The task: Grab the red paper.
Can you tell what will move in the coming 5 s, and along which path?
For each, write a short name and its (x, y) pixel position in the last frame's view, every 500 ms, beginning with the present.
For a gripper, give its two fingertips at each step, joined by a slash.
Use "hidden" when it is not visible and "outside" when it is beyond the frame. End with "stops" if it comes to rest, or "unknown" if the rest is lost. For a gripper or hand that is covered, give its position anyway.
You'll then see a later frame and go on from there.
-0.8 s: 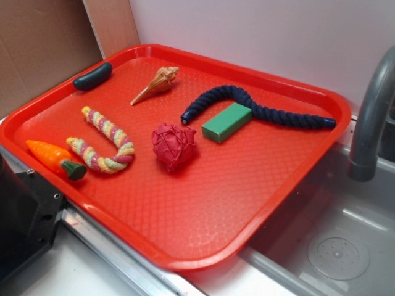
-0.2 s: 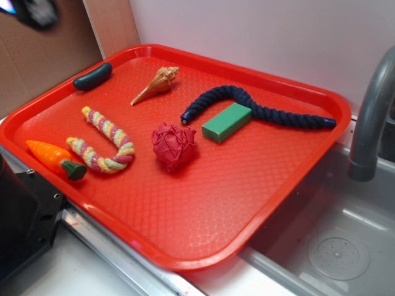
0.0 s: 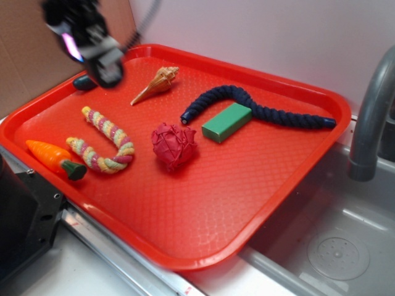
crumpled red paper: (175, 146) (244, 138) (285, 135) (282, 138) (279, 141) (278, 142) (278, 142) (288, 136) (296, 131) (236, 106) (132, 69)
green block: (226, 122) (232, 120) (235, 119) stops
dark blue rope: (253, 108) (256, 106) (258, 104) stops
black robot gripper: (113, 84)/(90, 54) (187, 147)/(168, 104) (232, 182)/(217, 131) (235, 175)/(222, 125) (238, 168)/(227, 119) (241, 163)/(231, 115) (259, 170)/(248, 122) (280, 177)/(269, 127) (286, 170)/(278, 125) (231, 141)/(220, 103) (137, 99)/(118, 68)

